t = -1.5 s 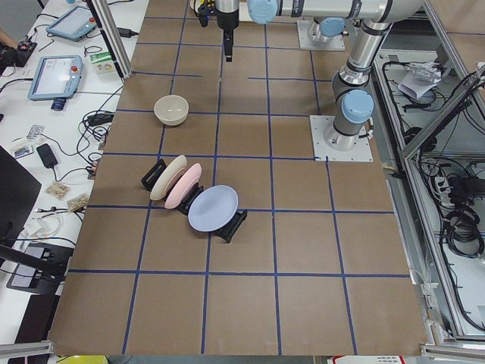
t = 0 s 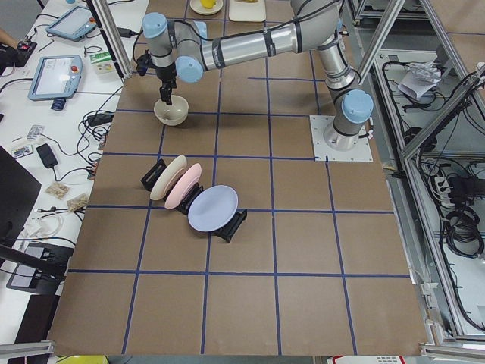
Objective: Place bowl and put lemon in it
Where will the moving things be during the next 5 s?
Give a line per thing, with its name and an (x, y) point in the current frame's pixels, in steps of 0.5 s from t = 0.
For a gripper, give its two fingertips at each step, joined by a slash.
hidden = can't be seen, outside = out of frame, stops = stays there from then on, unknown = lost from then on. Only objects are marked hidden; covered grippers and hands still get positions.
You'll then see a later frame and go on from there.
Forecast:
cream bowl: (171, 110) (171, 110) (171, 110) (172, 108) (175, 97) (193, 79) (212, 61) (218, 64) (218, 70) stops
yellow lemon: (208, 3) (208, 3) (208, 3) (208, 3) (208, 3) (208, 3) (208, 3) hidden hidden hidden (210, 14)
robot's left gripper: (170, 104)/(174, 89) (168, 125)/(173, 109) (170, 128)/(173, 114) (171, 124)/(172, 121) (174, 114)/(174, 114) (196, 89)/(196, 89) (216, 71)/(216, 71) (216, 76)/(216, 76) (218, 83)/(218, 83) (219, 83)/(219, 83) (219, 83)/(219, 75)
robot's right gripper: outside outside outside outside (208, 1)/outside (208, 4)/outside (208, 5)/outside outside outside (207, 3)/outside (209, 17)/(211, 10)

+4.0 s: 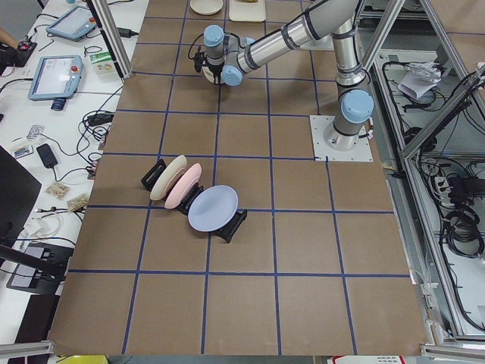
yellow lemon: hidden hidden (210, 14) hidden hidden hidden (218, 66) (218, 68) stops
robot's left gripper: (218, 83)/(218, 83) (219, 83)/(219, 83) (218, 83)/(219, 74) (216, 79)/(218, 64) (222, 68)/(225, 53) (226, 65)/(228, 49) (227, 61)/(230, 45) (227, 65)/(230, 50) stops
robot's right gripper: outside (207, 4)/outside (209, 18)/(211, 12) (215, 33)/(218, 27) (217, 49)/(219, 43) (217, 65)/(219, 58) (217, 71)/(220, 65) (218, 74)/(220, 68) (217, 74)/(220, 65) (215, 61)/(219, 52) (214, 24)/(219, 15)

